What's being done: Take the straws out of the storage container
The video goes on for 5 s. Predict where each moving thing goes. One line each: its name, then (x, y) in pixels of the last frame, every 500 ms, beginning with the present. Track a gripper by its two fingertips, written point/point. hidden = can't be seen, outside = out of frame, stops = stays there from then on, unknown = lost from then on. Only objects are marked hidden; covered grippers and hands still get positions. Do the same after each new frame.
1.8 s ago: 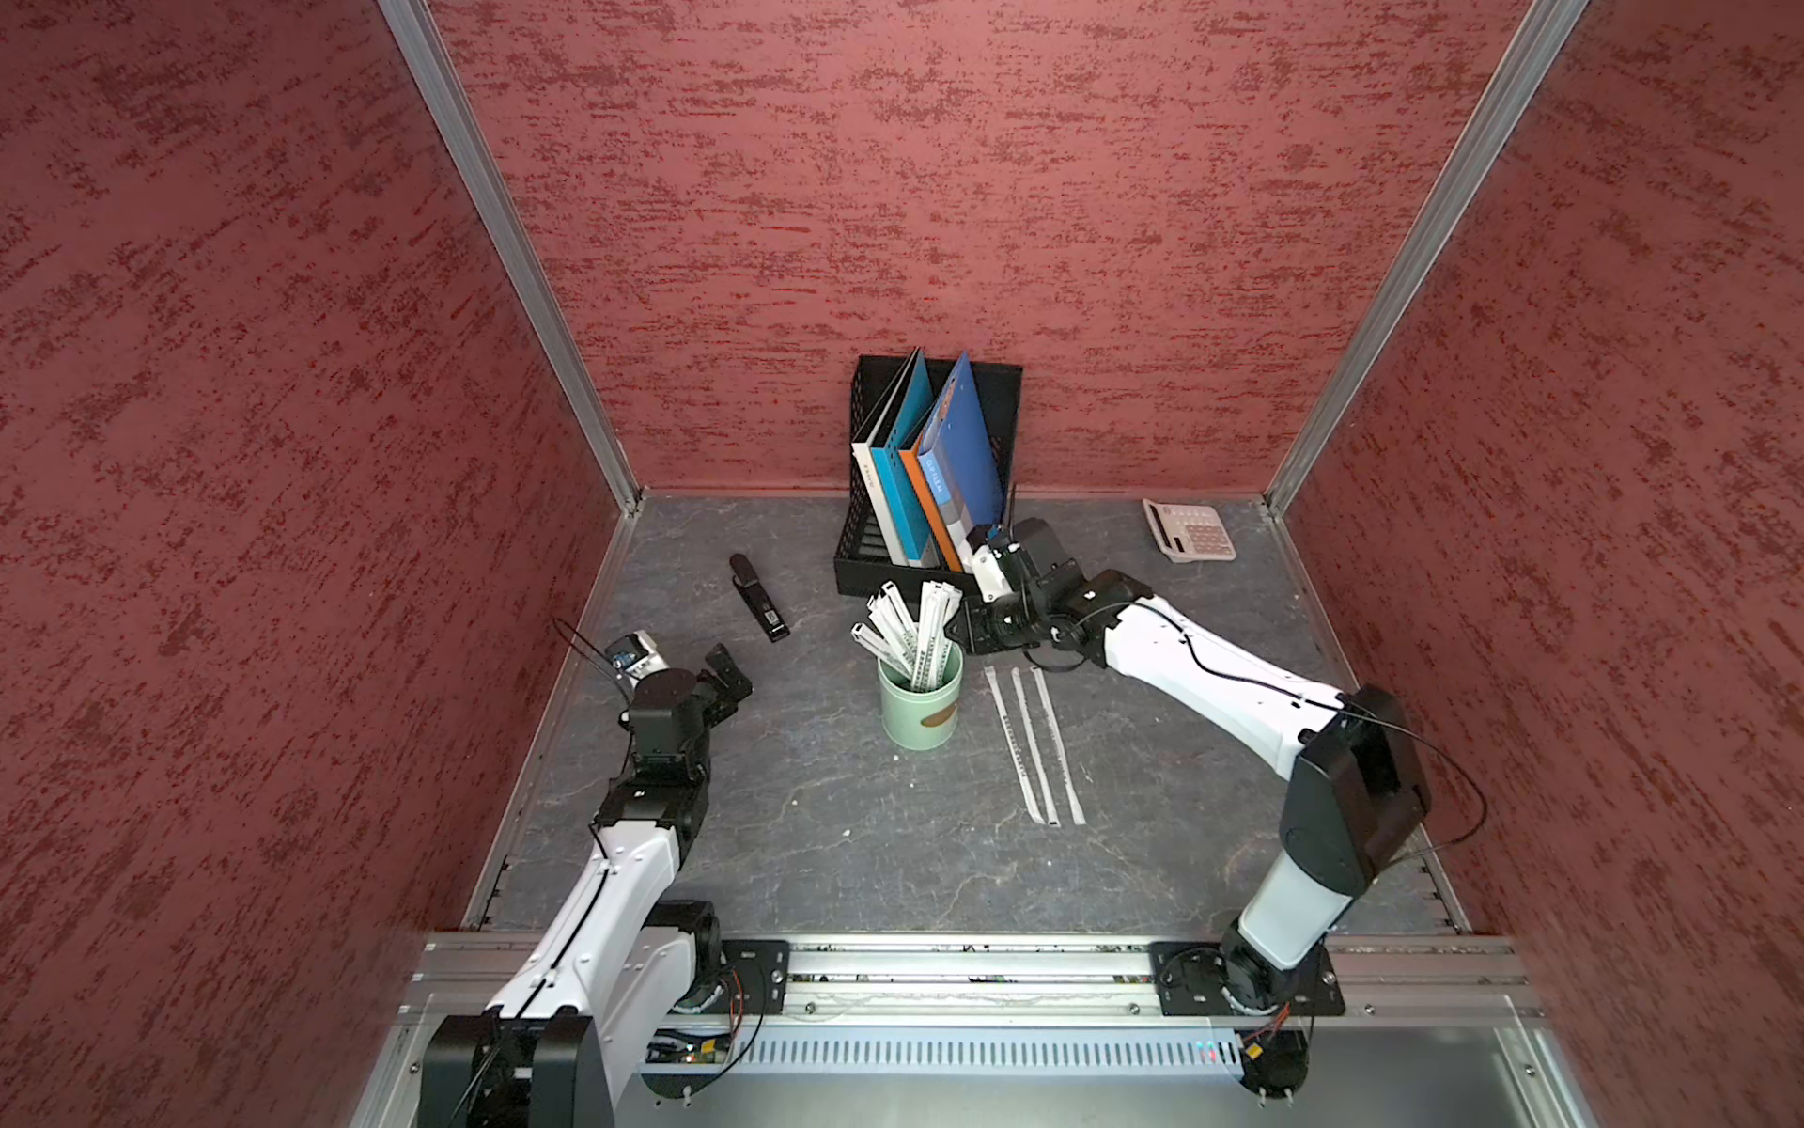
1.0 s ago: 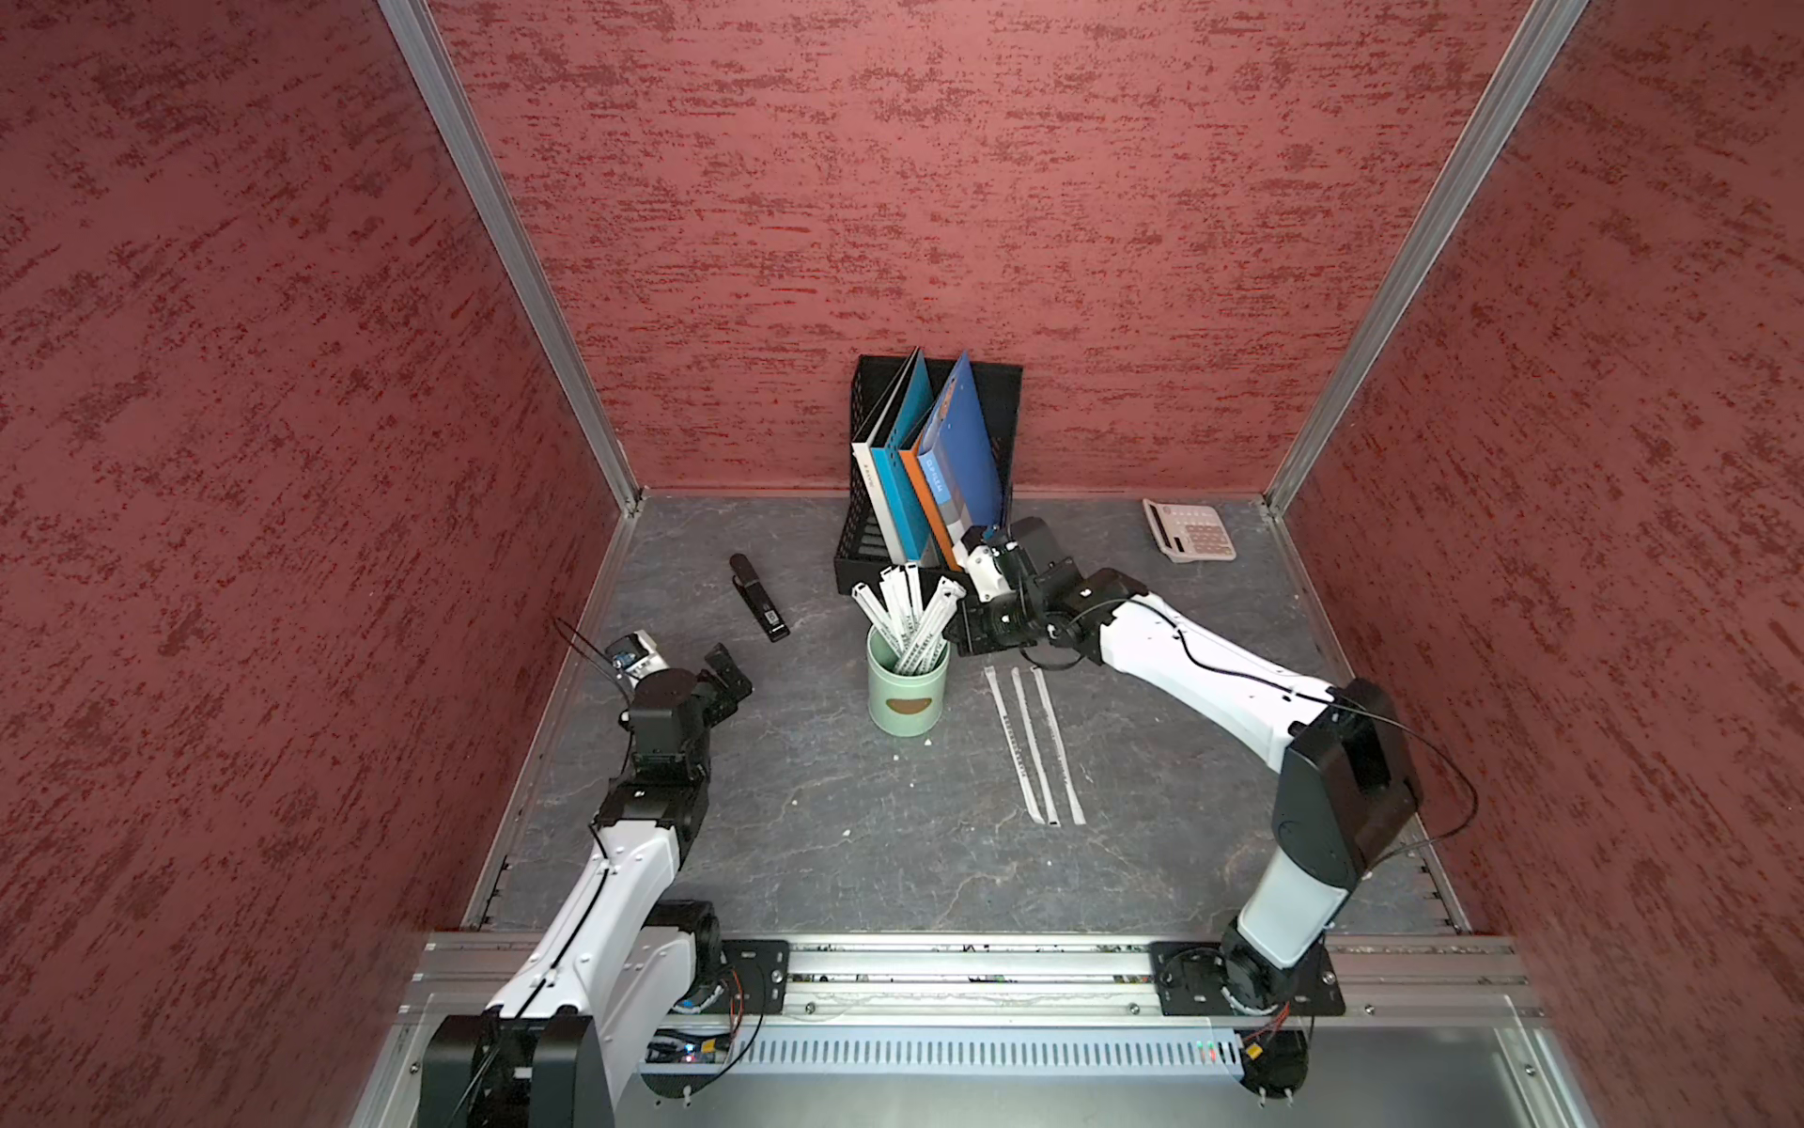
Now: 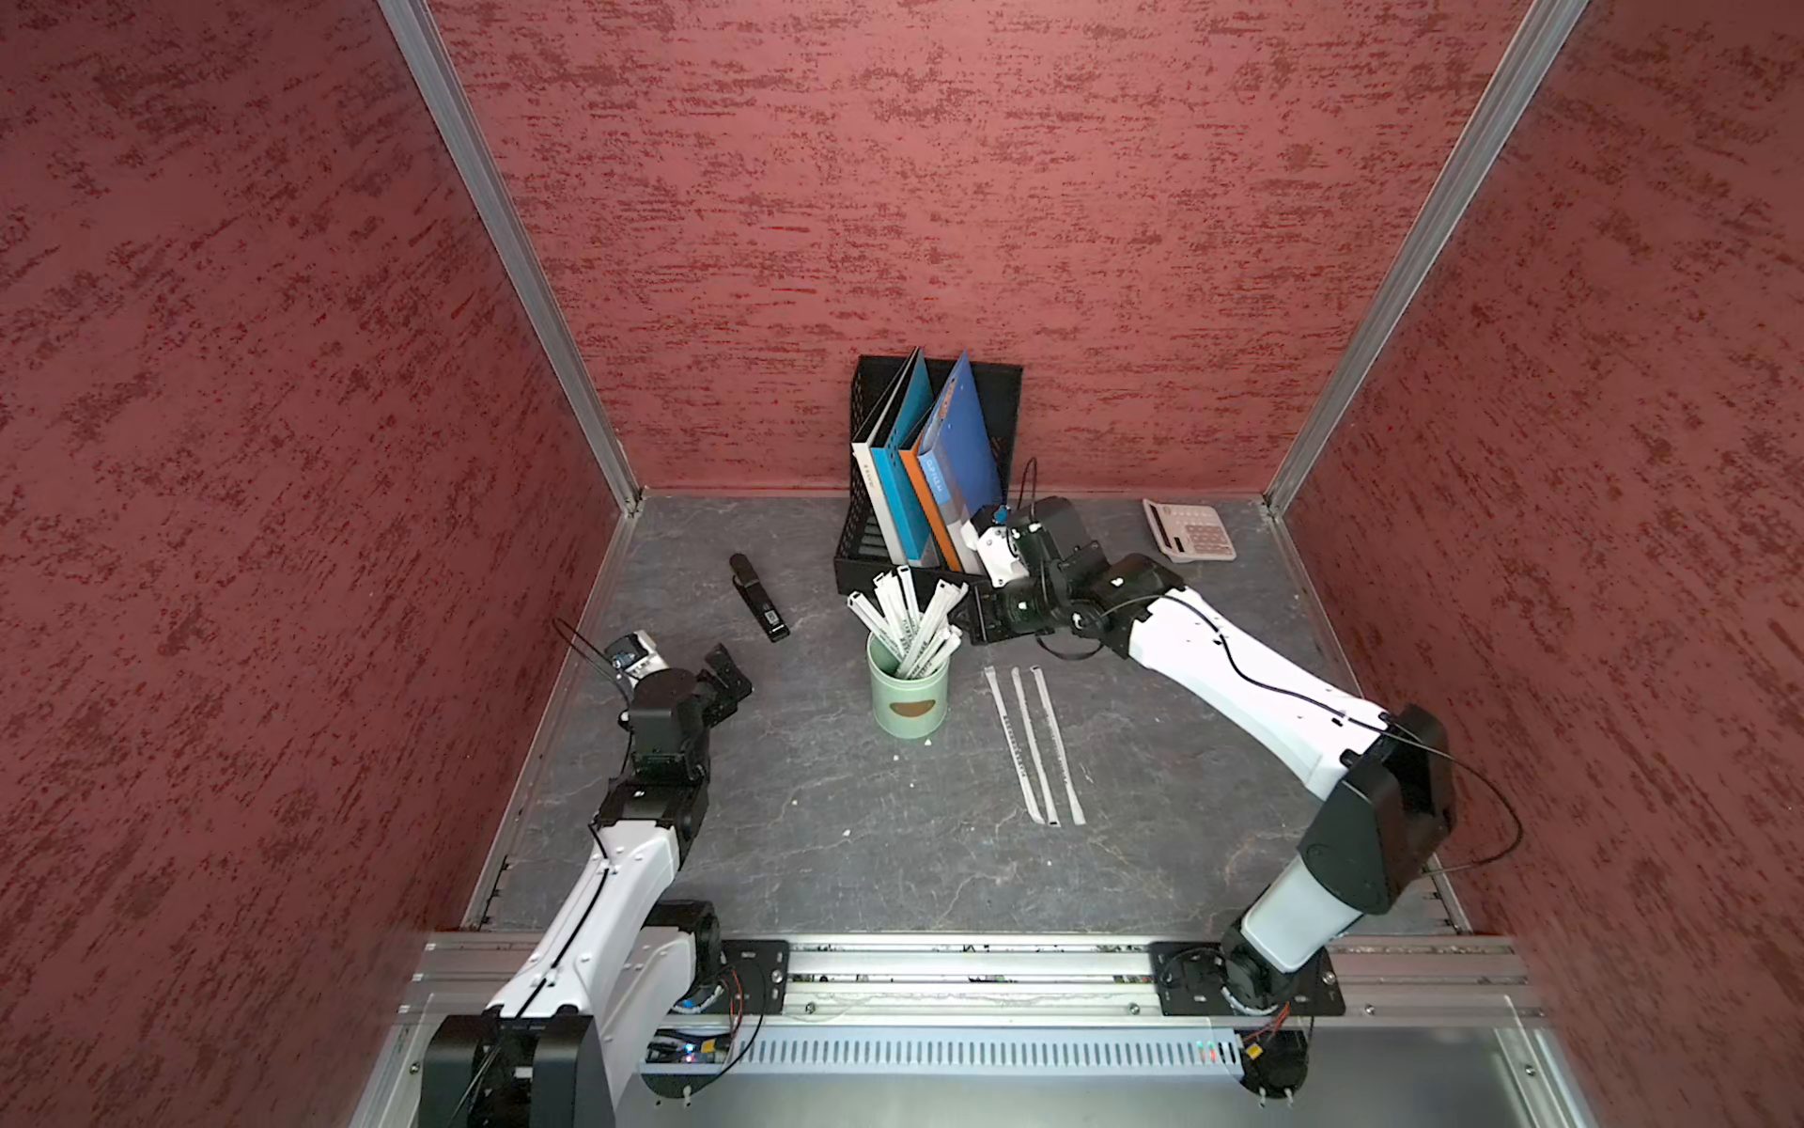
white wrapped straw: (925, 640) (927, 634) (958, 611) (989, 587) (1057, 663) (1125, 739) (1111, 744) (1096, 750) stops
robot's right gripper: (953, 617)/(955, 617) (954, 611)/(954, 611) (978, 586)/(979, 586) (1036, 545)/(1037, 545) (1126, 588)/(1127, 588) (1121, 675)/(1122, 675) (1091, 688)/(1092, 687) stops

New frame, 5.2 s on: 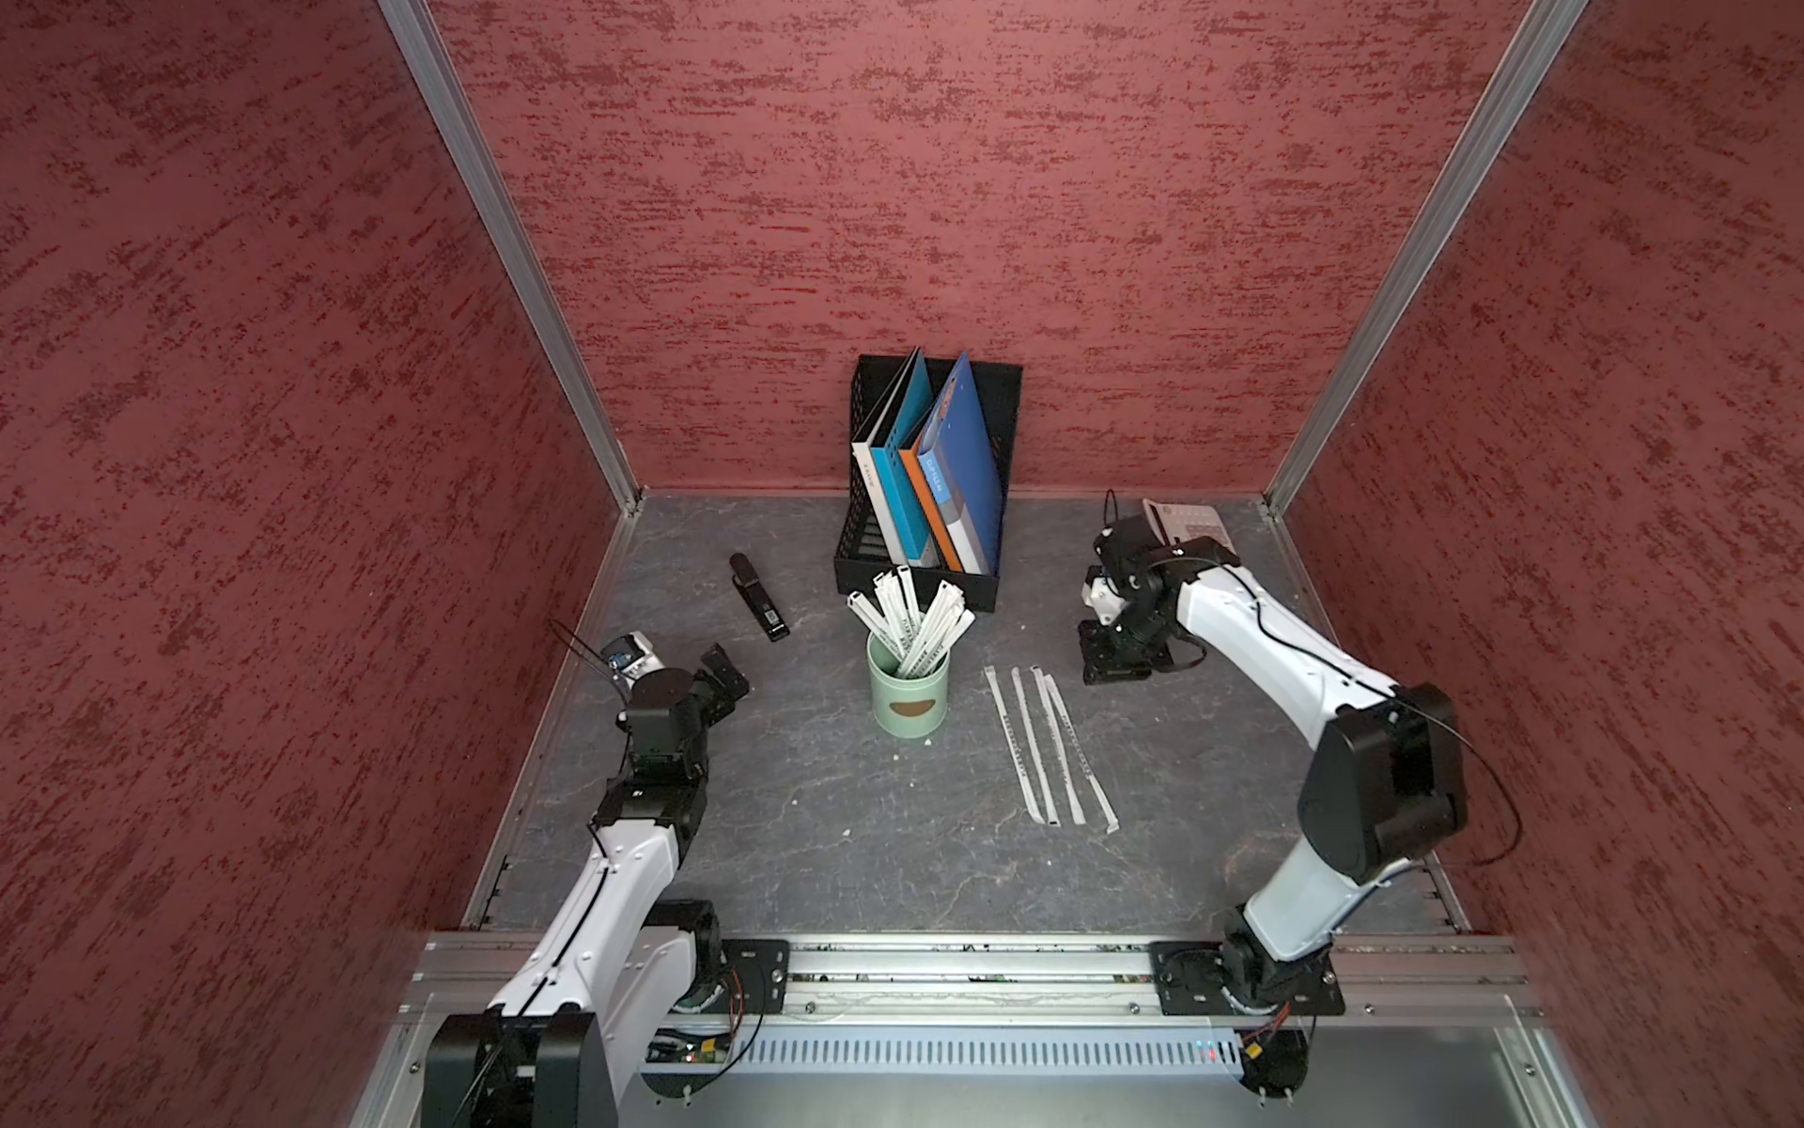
robot's right gripper: (1087, 681)/(1099, 681) (982, 646)/(1000, 643) (950, 637)/(966, 635) (943, 631)/(953, 629) (945, 629)/(952, 628) (945, 631)/(955, 630) (953, 644)/(956, 644) (953, 644)/(954, 644) (963, 603)/(964, 603) (959, 657)/(972, 655) (950, 672)/(961, 671)

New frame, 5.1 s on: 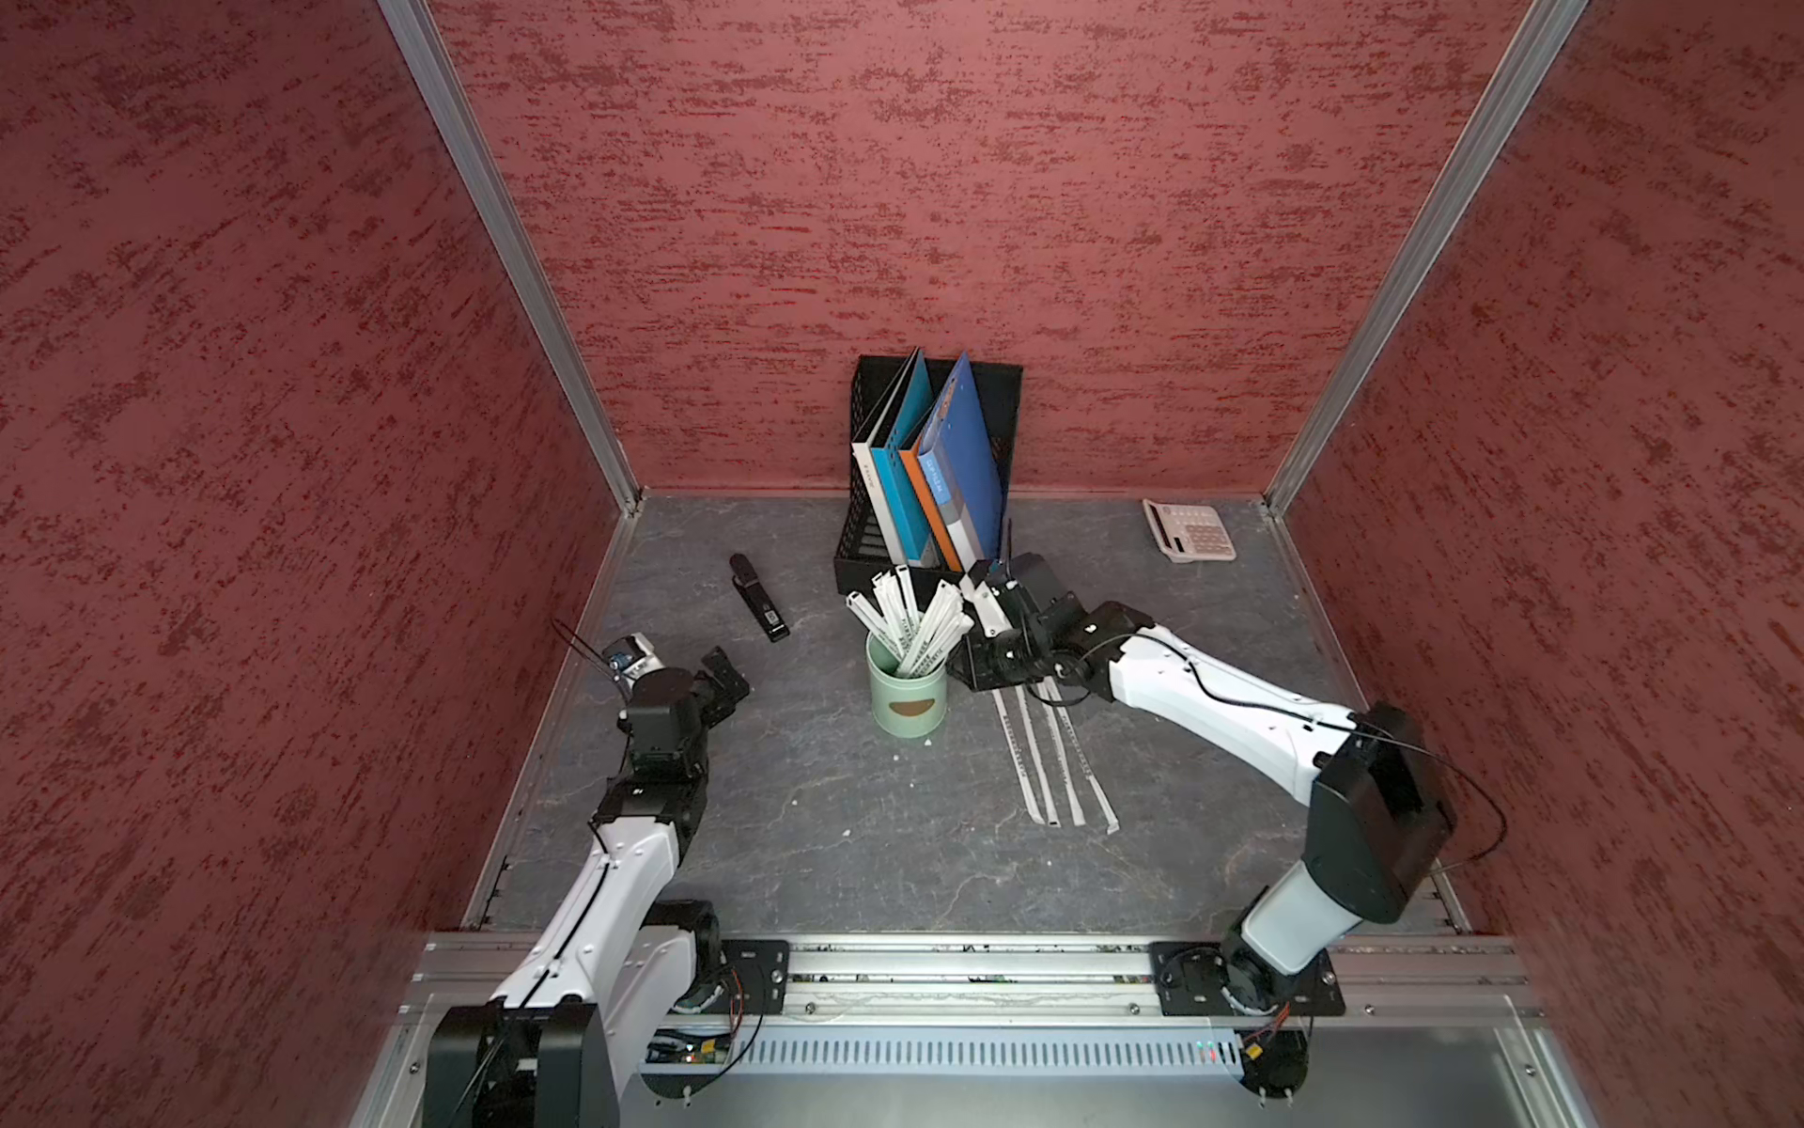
white wrapped straw: (925, 651) (921, 654) (919, 654) (919, 654) (925, 648) (940, 631) (955, 615) (1055, 640) (1129, 700) (1141, 738) (1130, 761)
robot's right gripper: (949, 670)/(960, 668) (947, 658)/(958, 657) (940, 646)/(950, 644) (940, 641)/(942, 640) (937, 642)/(940, 641) (938, 633)/(939, 633) (969, 589)/(970, 589) (1088, 593)/(1089, 593) (1140, 657)/(1141, 657) (1140, 682)/(1141, 681) (1120, 694)/(1121, 694)

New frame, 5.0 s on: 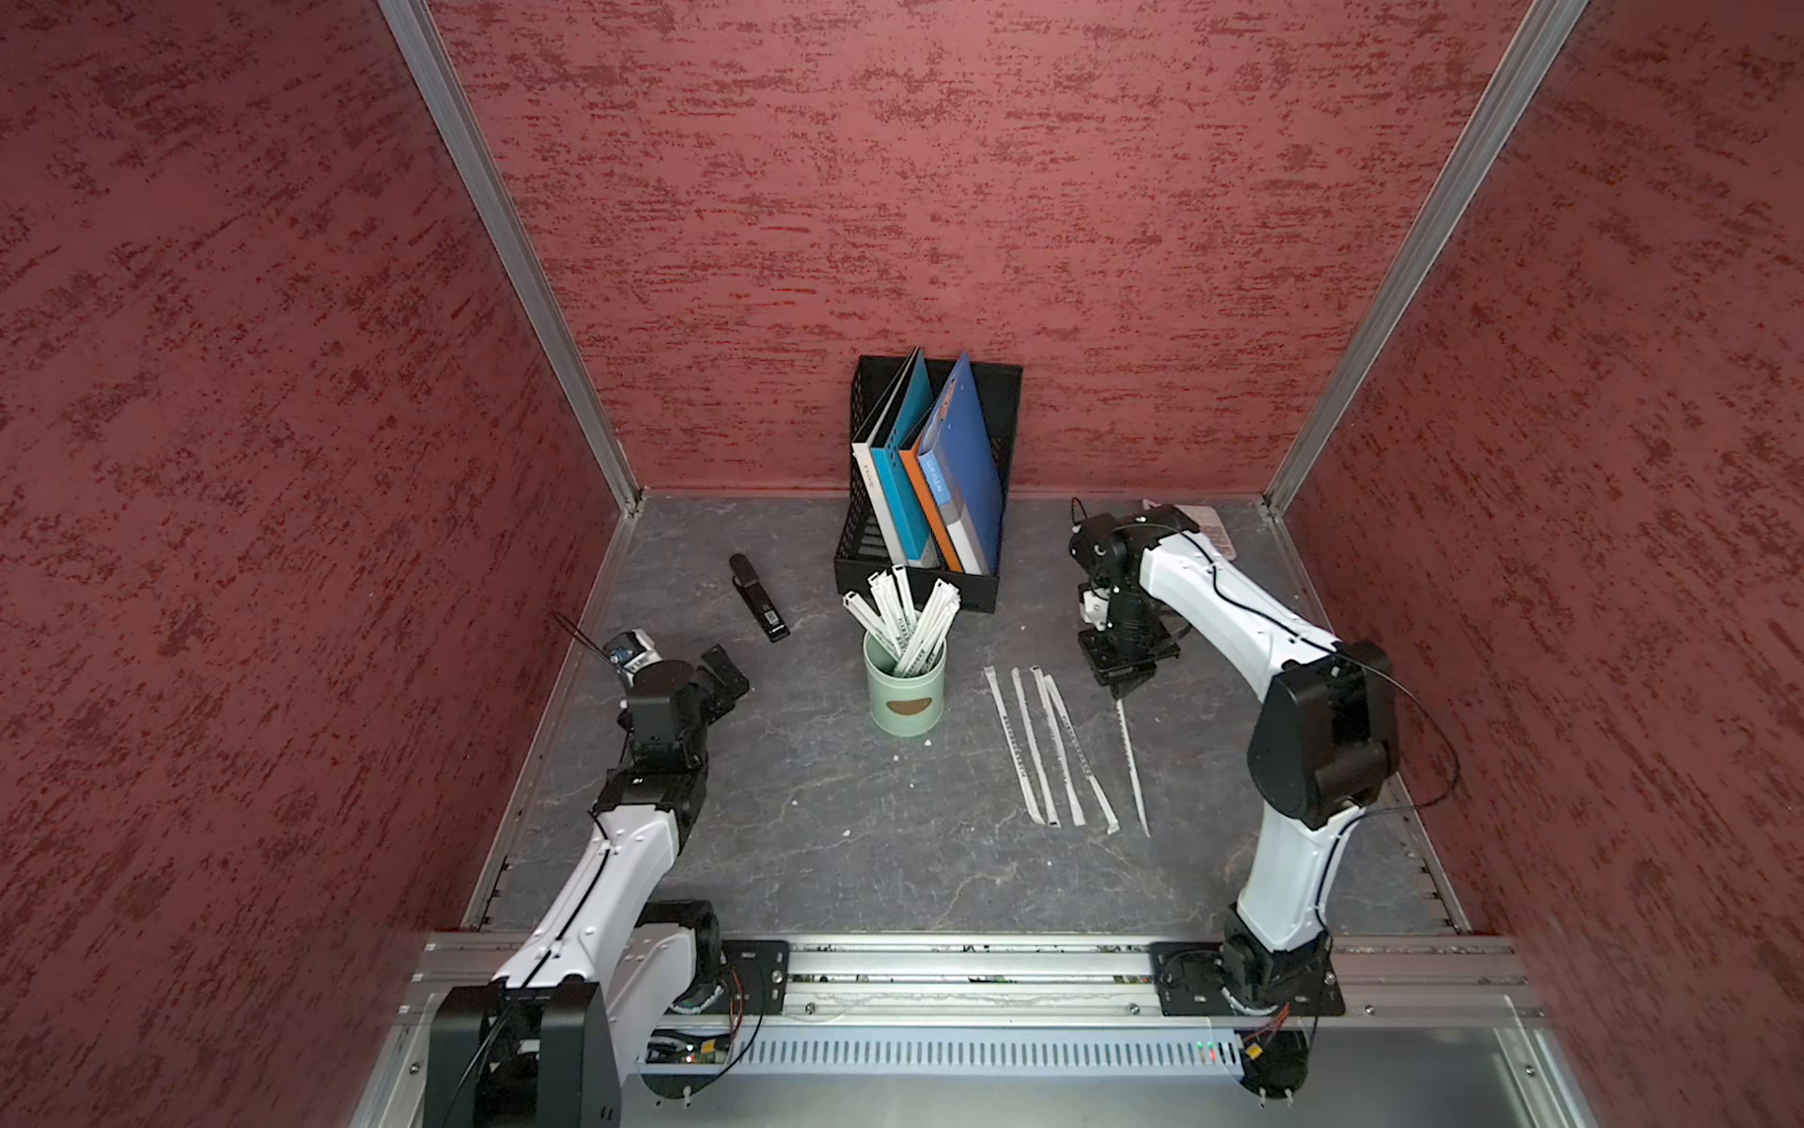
robot's right gripper: (1120, 694)/(1121, 694) (1116, 688)/(1117, 688) (1115, 678)/(1121, 678) (1104, 694)/(1118, 694) (992, 635)/(1015, 632) (941, 624)/(954, 623) (939, 618)/(951, 617) (942, 626)/(955, 626) (933, 637)/(946, 637) (925, 635)/(937, 635) (921, 630)/(927, 630)

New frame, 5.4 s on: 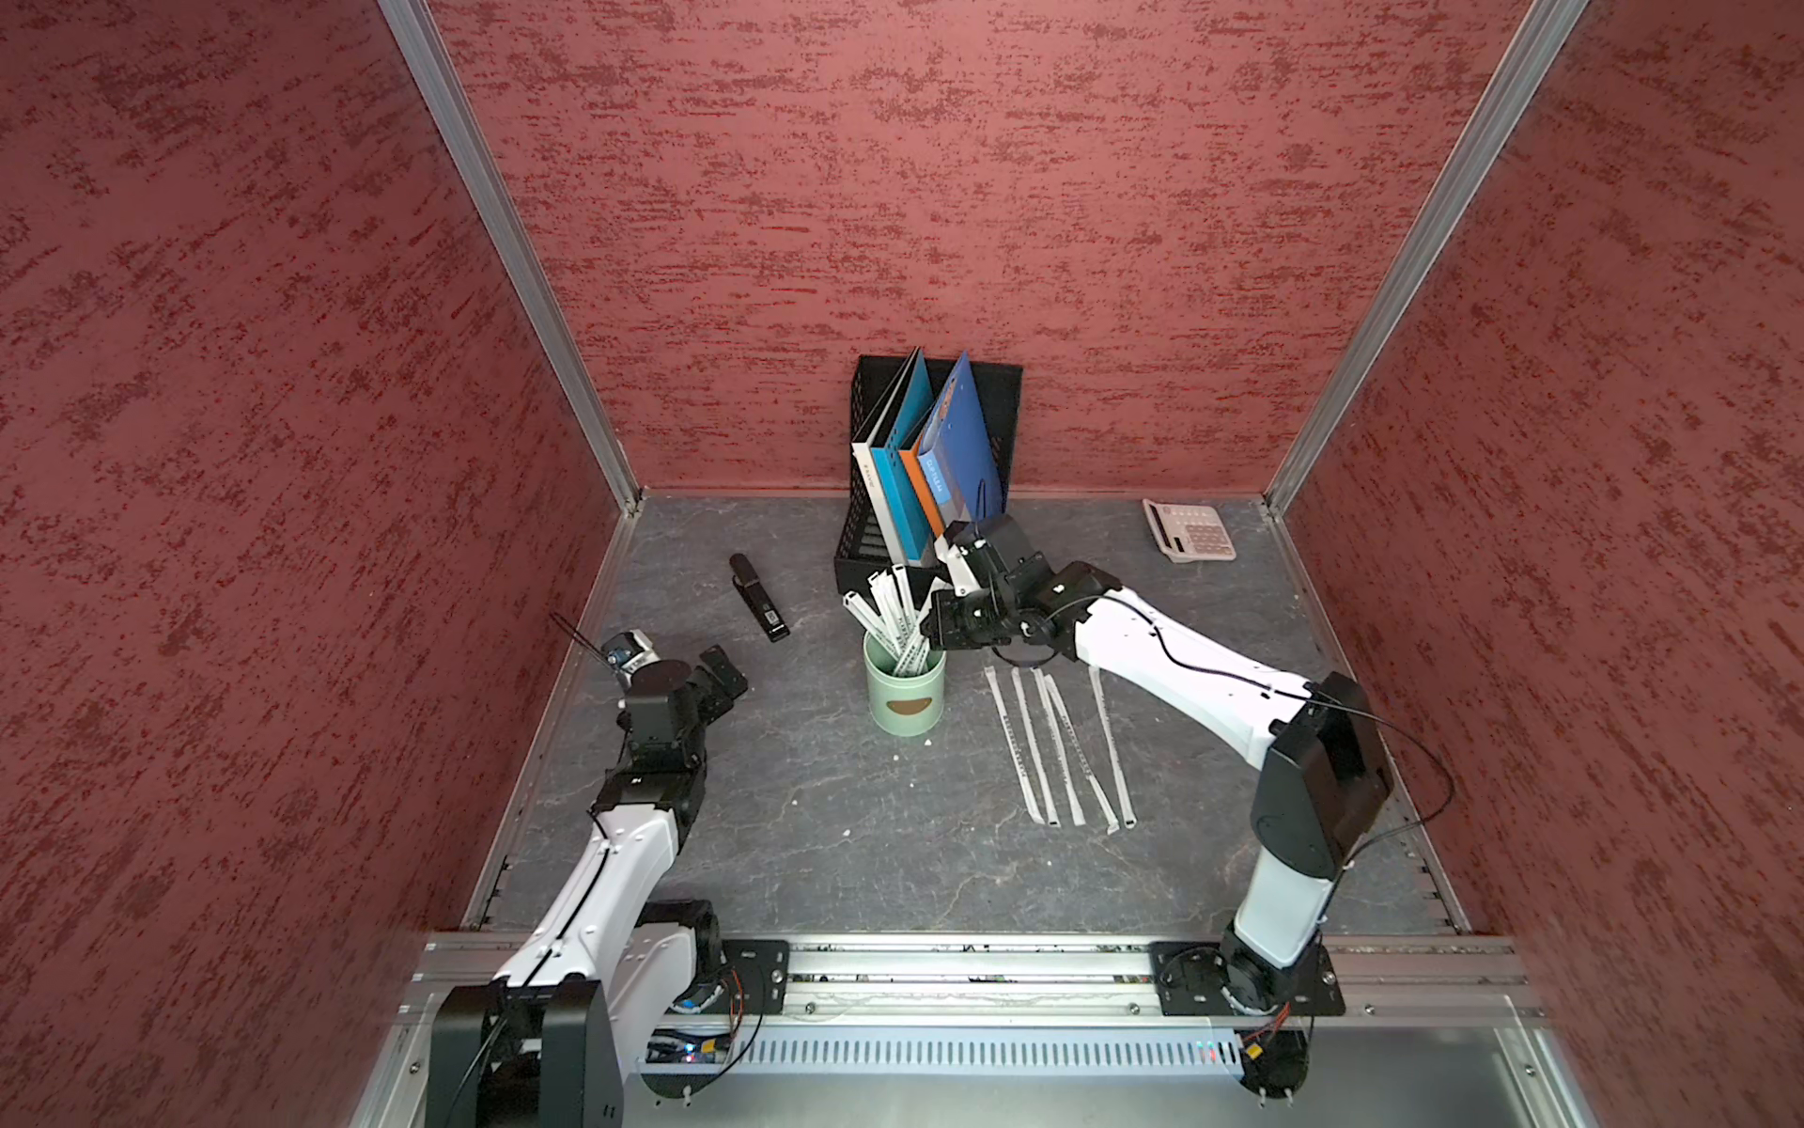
white wrapped straw: (913, 646) (960, 630) (1006, 615) (1144, 660) (1187, 733) (1164, 759) (1147, 757) stops
robot's left gripper: (659, 690)/(718, 648) (659, 691)/(718, 649) (659, 691)/(718, 649) (659, 691)/(718, 649) (664, 685)/(724, 646) (733, 652)/(794, 640) (783, 657)/(844, 678) (812, 666)/(874, 696) (791, 660)/(863, 684) (809, 692)/(877, 729) (807, 705)/(871, 751)
robot's right gripper: (924, 630)/(925, 630) (939, 602)/(940, 601) (1030, 585)/(1031, 585) (1156, 624)/(1157, 624) (1184, 680)/(1185, 679) (1155, 699)/(1156, 699) (1141, 698)/(1142, 698) (1138, 693)/(1145, 692) (1133, 687)/(1157, 687) (1060, 607)/(1085, 606) (950, 615)/(967, 613)

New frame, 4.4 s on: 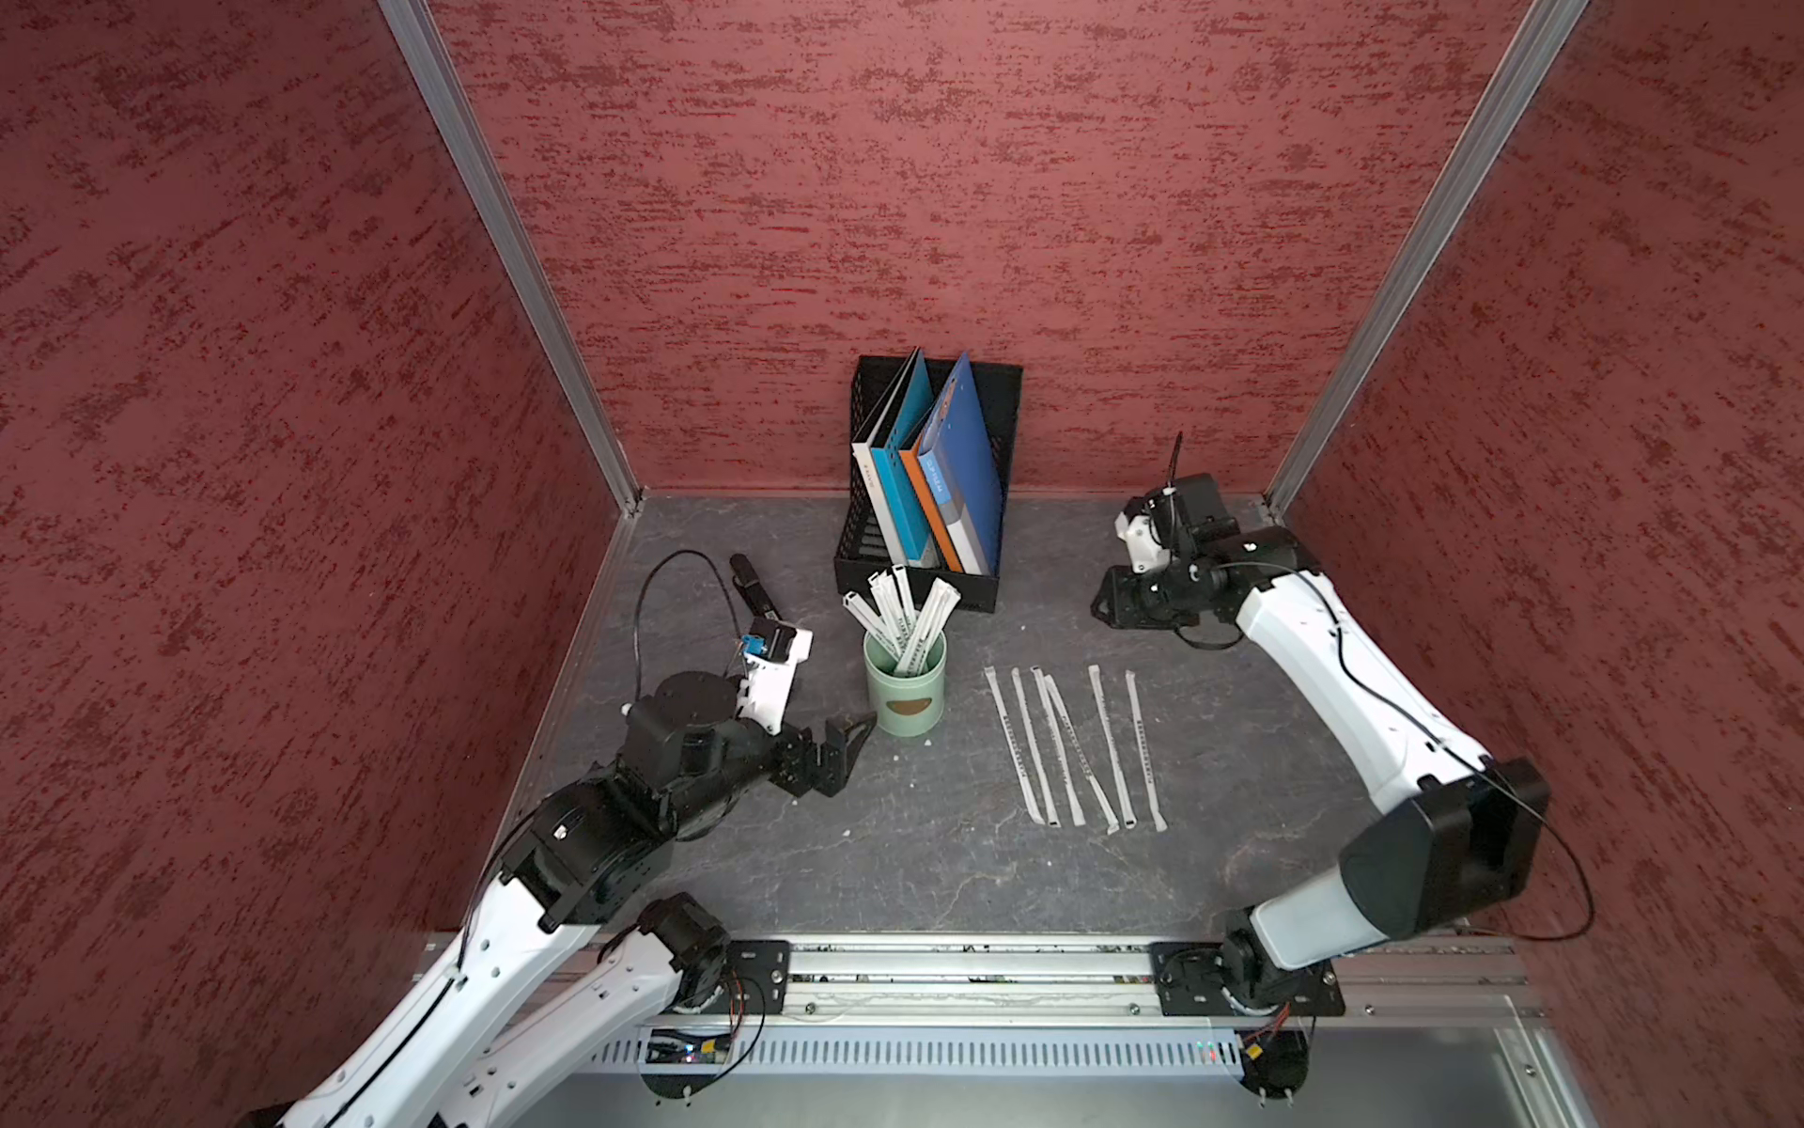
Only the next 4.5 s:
white wrapped straw: (919, 643) (919, 643) (919, 643) (918, 644) (917, 644) (916, 645) (920, 643) (926, 638) (932, 633) (970, 589)
robot's left gripper: (805, 685)/(874, 719) (807, 701)/(872, 746) (814, 715)/(874, 766) stops
robot's right gripper: (1095, 611)/(1121, 612) (957, 611)/(975, 609) (939, 609)/(953, 607) (944, 615)/(960, 612) (937, 636)/(952, 634) (930, 626)/(941, 624) (936, 624)/(937, 624) (940, 619)/(941, 619) (951, 603)/(952, 603) (1003, 552)/(1004, 552)

